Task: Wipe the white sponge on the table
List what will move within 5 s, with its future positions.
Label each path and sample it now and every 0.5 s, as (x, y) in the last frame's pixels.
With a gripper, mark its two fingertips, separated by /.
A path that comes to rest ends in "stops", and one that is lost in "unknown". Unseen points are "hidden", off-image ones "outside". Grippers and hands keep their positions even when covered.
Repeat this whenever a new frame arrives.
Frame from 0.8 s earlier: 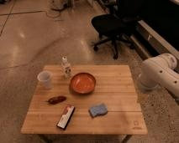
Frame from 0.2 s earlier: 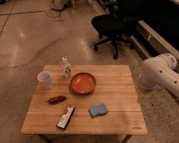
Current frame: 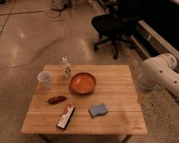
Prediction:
robot's right gripper: (138, 101)/(134, 85) (138, 101)/(134, 85) (138, 101)/(134, 85) (138, 101)/(134, 85) (136, 102)/(131, 86) (122, 107)/(115, 91) (112, 112)/(105, 98) (103, 113)/(95, 99) (99, 114)/(92, 100) (99, 111)/(95, 101) (101, 106)/(100, 105)

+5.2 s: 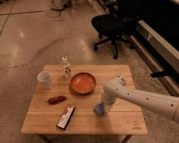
blue-grey sponge: (102, 108) (111, 105) (119, 106) (124, 111) (120, 119) (112, 121) (104, 120) (99, 117) (97, 113) (99, 105) (107, 100)
robot's right gripper: (103, 104)/(102, 103) (112, 100)/(111, 99) (119, 102)/(119, 101) (124, 108)/(123, 107) (120, 116)/(119, 115) (110, 116)/(110, 115) (103, 115)/(102, 114) (98, 113)/(98, 112) (96, 109)/(95, 108) (98, 100)/(97, 99) (110, 101)/(105, 91)

